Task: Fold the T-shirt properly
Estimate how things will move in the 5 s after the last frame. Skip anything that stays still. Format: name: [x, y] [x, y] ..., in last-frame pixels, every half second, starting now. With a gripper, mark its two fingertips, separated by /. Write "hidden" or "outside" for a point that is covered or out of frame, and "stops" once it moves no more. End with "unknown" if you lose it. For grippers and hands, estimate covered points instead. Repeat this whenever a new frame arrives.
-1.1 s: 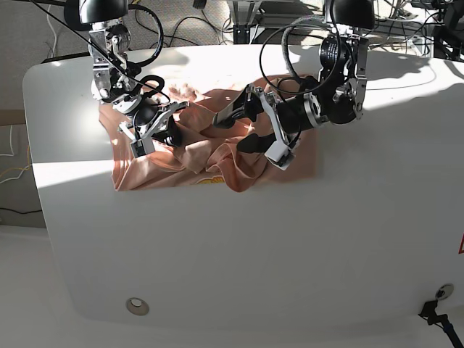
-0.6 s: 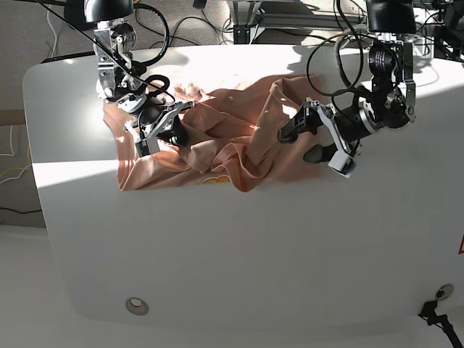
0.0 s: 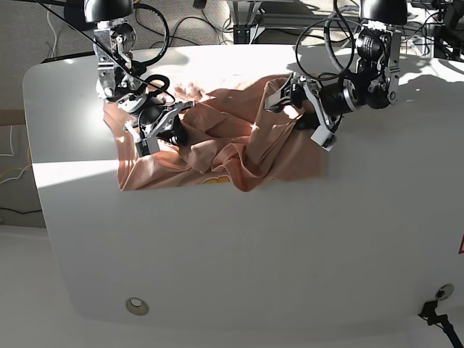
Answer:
pink T-shirt: [218, 134] [219, 134] [219, 133] [220, 134] [220, 134] [222, 134] [228, 134] [244, 133] [268, 131] [283, 130] [290, 132]
robot's left gripper: [290, 126]/[269, 111] [238, 142]/[219, 120] [258, 169]/[238, 143] [280, 153]/[280, 153] [289, 143]/[289, 143] [294, 143]/[294, 143] [294, 142]/[294, 142] [294, 141]/[294, 141] [294, 142]/[294, 142] [294, 141]/[294, 141] [317, 155]/[305, 146]
robot's right gripper: [183, 146]/[183, 146] [183, 146]/[183, 146] [183, 147]/[183, 147] [183, 164]/[183, 164] [128, 192]/[98, 189] [119, 149]/[97, 141] [168, 150]/[145, 147] [179, 142]/[175, 142] [225, 142]/[223, 143] [289, 148]/[286, 149] [288, 148]/[280, 152]

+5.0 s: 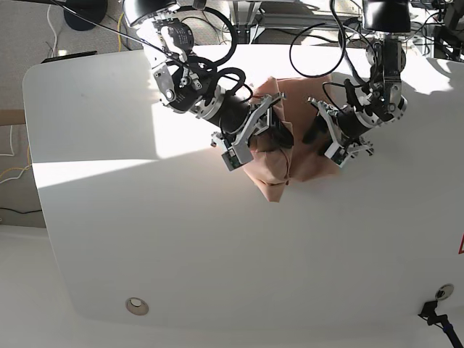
pink T-shirt: [290, 132] [302, 131] [313, 128] [313, 128] [291, 141] [288, 147] [284, 152] stops
robot's left gripper: [320, 158]/[305, 146] [403, 210]/[379, 200] [355, 180]/[332, 168] [328, 115]/[328, 115] [314, 152]/[314, 152] [321, 191]/[321, 191] [356, 168]/[356, 168] [359, 101]/[359, 101] [361, 30]/[361, 30] [341, 10]/[341, 10] [320, 5]/[320, 5]
robot's right gripper: [289, 147]/[280, 152] [348, 129]/[334, 140] [290, 176]/[275, 184] [289, 199]/[289, 199] [251, 165]/[250, 165] [233, 155]/[232, 155] [204, 196]/[204, 196] [159, 112]/[158, 113] [153, 22]/[153, 23] outside outside

